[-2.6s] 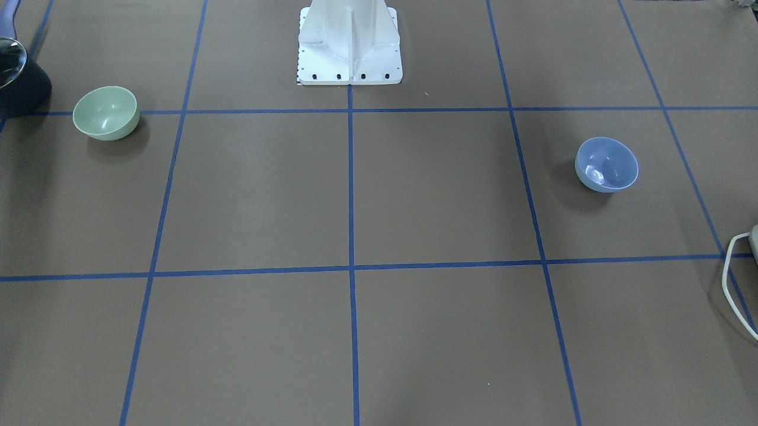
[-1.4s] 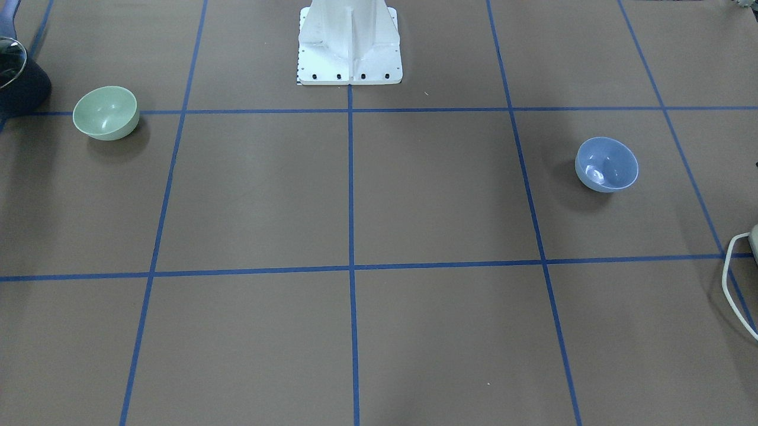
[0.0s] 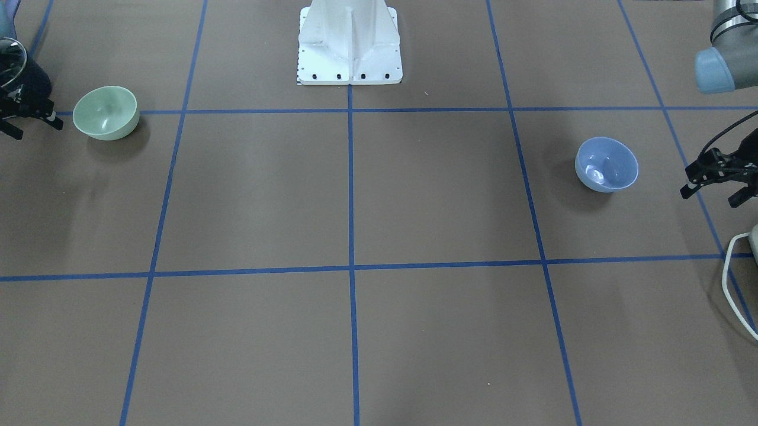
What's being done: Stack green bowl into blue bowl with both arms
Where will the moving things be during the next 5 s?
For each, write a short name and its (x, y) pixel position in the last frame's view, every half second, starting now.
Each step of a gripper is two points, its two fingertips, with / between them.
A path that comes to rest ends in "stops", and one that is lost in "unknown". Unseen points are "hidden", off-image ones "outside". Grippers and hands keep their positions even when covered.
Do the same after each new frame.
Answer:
blue bowl: (606, 164) (606, 164) (606, 164) (606, 164) (606, 164) (606, 164) (603, 167) (589, 179) (539, 184) (462, 182) (444, 185)
robot's left gripper: (729, 205)/(684, 196) (720, 196)/(678, 187) (683, 195)/(644, 186) (668, 192)/(631, 183) (649, 184)/(615, 174) (643, 182)/(616, 174) (628, 181)/(624, 179) (614, 189)/(613, 188) (564, 197)/(562, 197) (489, 188)/(487, 188) (466, 189)/(464, 189)
robot's right gripper: (64, 130)/(27, 139) (62, 109)/(26, 119) (69, 106)/(34, 117) (73, 106)/(38, 117) (74, 106)/(39, 118) (74, 107)/(39, 118) (75, 107)/(40, 119) (77, 107)/(42, 119) (86, 113)/(51, 123) (94, 120)/(58, 130) (100, 124)/(81, 130)

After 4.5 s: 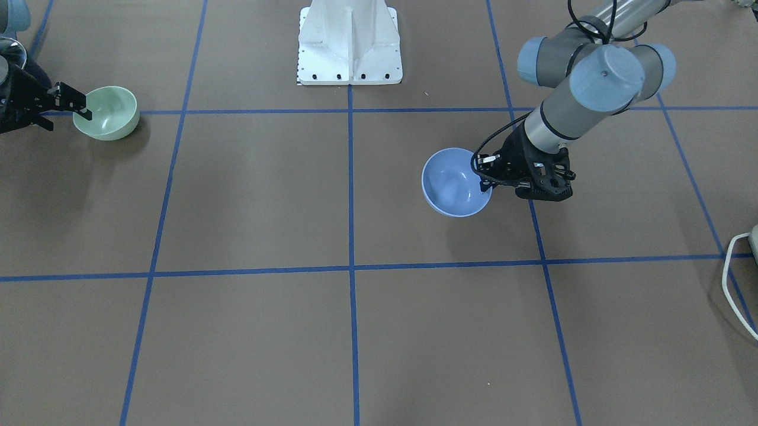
green bowl: (107, 114) (111, 115) (115, 117) (123, 124) (130, 132) (137, 140) (137, 141) (136, 142) (171, 150) (232, 164) (276, 168)
blue bowl: (457, 182) (443, 185) (428, 187) (403, 187) (377, 188) (353, 188) stops
robot's left gripper: (486, 187)/(484, 187) (465, 189)/(463, 189) (448, 189)/(446, 188) (413, 186)/(411, 186) (386, 189)/(385, 189) (384, 189)/(382, 189) (384, 188)/(382, 188) (381, 187)/(379, 187) (404, 184)/(371, 183) (525, 189)/(483, 181) (663, 181)/(617, 168)
robot's right gripper: (94, 121)/(59, 130) (100, 124)/(83, 129) (101, 127)/(99, 128) (108, 133)/(107, 133) (115, 146)/(114, 147) (118, 151)/(116, 152) (116, 152)/(115, 153) (117, 154)/(115, 154) (126, 161)/(125, 162) (197, 177)/(195, 178) (271, 175)/(269, 175)

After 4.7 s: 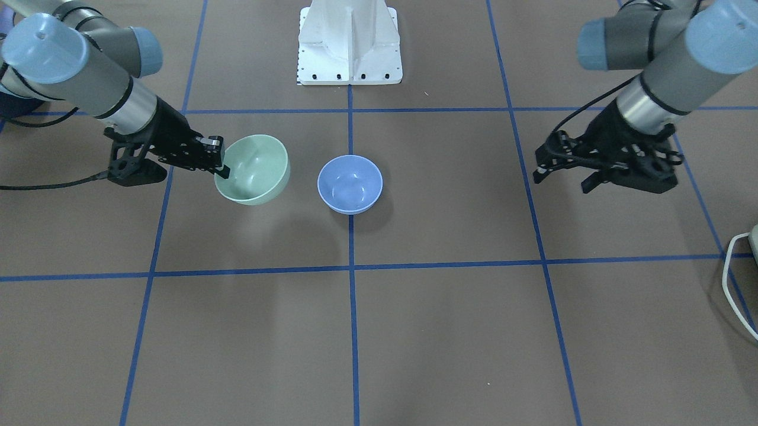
green bowl: (252, 169) (289, 168) (326, 166) (339, 171) (347, 177) stops
robot's left gripper: (579, 189)/(535, 179) (695, 177)/(648, 163) (744, 170)/(695, 155) (751, 168)/(702, 154) outside/(710, 155) outside/(744, 154) outside stops
robot's right gripper: (229, 178)/(227, 179) (284, 174)/(283, 174) (309, 175)/(307, 175) (315, 185)/(313, 185) (322, 188)/(321, 188) (328, 185)/(326, 185) (328, 187)/(326, 187) (328, 189)/(326, 189) (345, 183)/(325, 187) (351, 180)/(312, 188) (310, 205)/(269, 212)

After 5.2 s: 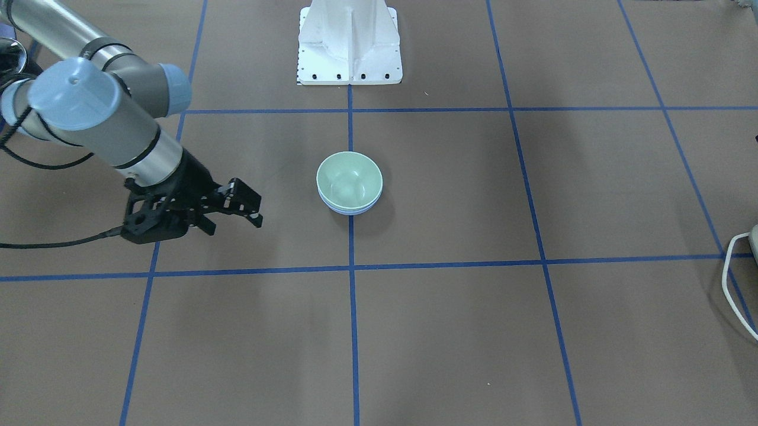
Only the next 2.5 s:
robot's right gripper: (262, 227)/(219, 234) (94, 267)/(43, 274) outside outside outside outside

